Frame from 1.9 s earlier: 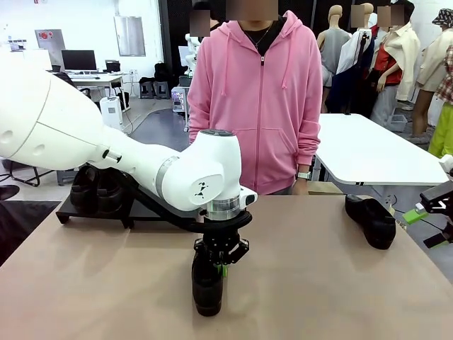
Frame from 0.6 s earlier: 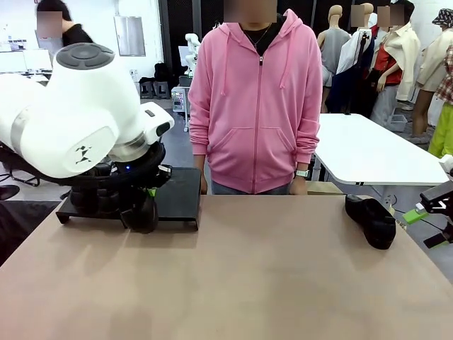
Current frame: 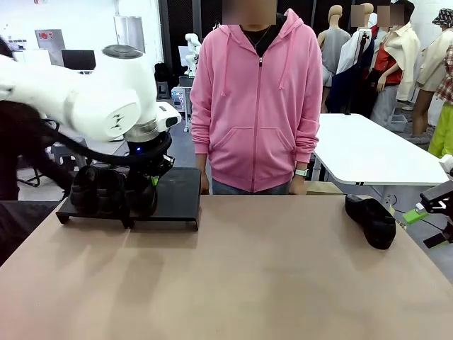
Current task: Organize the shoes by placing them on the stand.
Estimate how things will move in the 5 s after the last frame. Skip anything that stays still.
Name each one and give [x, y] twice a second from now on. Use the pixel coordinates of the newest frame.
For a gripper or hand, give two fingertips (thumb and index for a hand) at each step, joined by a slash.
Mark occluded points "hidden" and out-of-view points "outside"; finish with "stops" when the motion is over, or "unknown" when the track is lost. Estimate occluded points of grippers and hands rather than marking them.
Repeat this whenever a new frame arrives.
black leather shoe: [142, 183] [151, 178] [155, 182] [154, 184] stops
robot's left gripper: [154, 182]/[153, 181] [166, 172]/[165, 171] [164, 180]/[163, 180] [164, 181]/[159, 180] [172, 168]/[152, 163] [175, 171]/[142, 164] [167, 185]/[135, 184] [167, 185]/[135, 184] [169, 190]/[137, 194] [171, 199]/[145, 217] [175, 199]/[148, 216]

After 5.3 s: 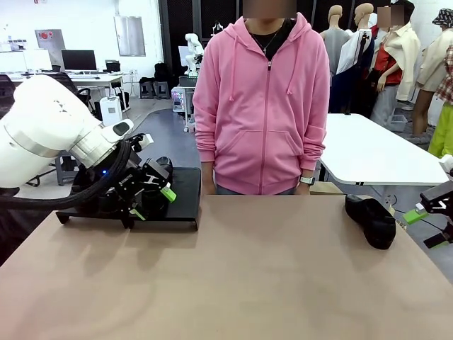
black leather shoe: [371, 221] [371, 221] [371, 221] [371, 221] [371, 221] [371, 221] [370, 221] [369, 221] [382, 206] [391, 208] [378, 211]
robot's right gripper: [425, 245]/[405, 220] [425, 245]/[405, 220] [384, 206]/[354, 198] [378, 200]/[348, 195] [379, 200]/[350, 197] [373, 215]/[346, 210] [367, 215]/[349, 212] [359, 213]/[356, 213] [367, 205]/[365, 205] [385, 204]/[383, 204] [383, 209]/[382, 209]

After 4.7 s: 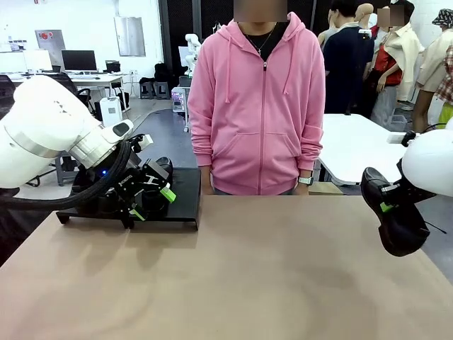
black leather shoe: [394, 213] [368, 210] [308, 243] [258, 290] [243, 264] [246, 274] stops
robot's right gripper: [385, 208]/[384, 208] [365, 207]/[364, 207] [289, 229]/[288, 229] [248, 278]/[247, 278] [230, 252]/[229, 252] [233, 262]/[232, 262] [237, 262]/[229, 261] [276, 237]/[249, 233] [386, 232]/[352, 213] [430, 240]/[401, 211] [424, 239]/[394, 210]

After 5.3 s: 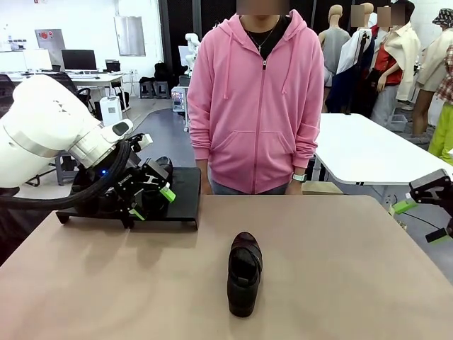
black leather shoe: [244, 275] [244, 275] [244, 275] [244, 275] [244, 275] [244, 275] [244, 275] [241, 261] [233, 245] [209, 217] [188, 194]
robot's left gripper: [174, 199]/[147, 216] [175, 200]/[147, 217] [241, 250]/[202, 255] [238, 240]/[200, 242] [243, 252]/[206, 254] [242, 275]/[207, 273] [233, 273]/[215, 272] [229, 274]/[228, 273] [219, 237]/[217, 237] [165, 195]/[164, 195] [173, 199]/[171, 199]

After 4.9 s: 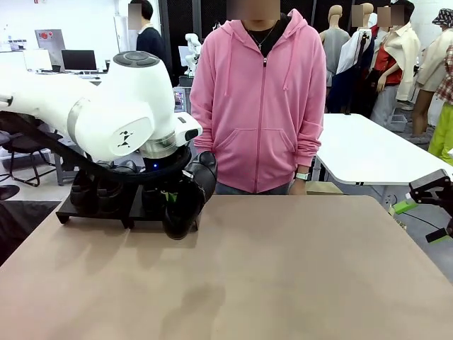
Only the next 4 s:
black leather shoe: [190, 195] [184, 177] [190, 174] [187, 180] [183, 186] stops
hand on the left: outside [213, 196]/[210, 203] [213, 196]/[210, 203] [213, 196]/[210, 203] [214, 196]/[210, 203] [216, 196]/[212, 203] [218, 196]/[213, 203] [223, 197]/[219, 204] [225, 195]/[221, 202]
hand on the right: [290, 198]/[294, 205] [290, 198]/[293, 205] [290, 198]/[293, 206] [290, 199]/[294, 206] [291, 199]/[294, 207] [293, 199]/[296, 207] [295, 200]/[298, 207] [300, 201]/[304, 209] [303, 204]/[307, 212]
robot's left gripper: [173, 199]/[172, 199] [171, 181]/[170, 181] [181, 174]/[180, 175] [178, 180]/[173, 180] [186, 175]/[166, 176] [185, 181]/[150, 180] [114, 204]/[88, 214] [86, 205]/[71, 224] [92, 204]/[75, 221]

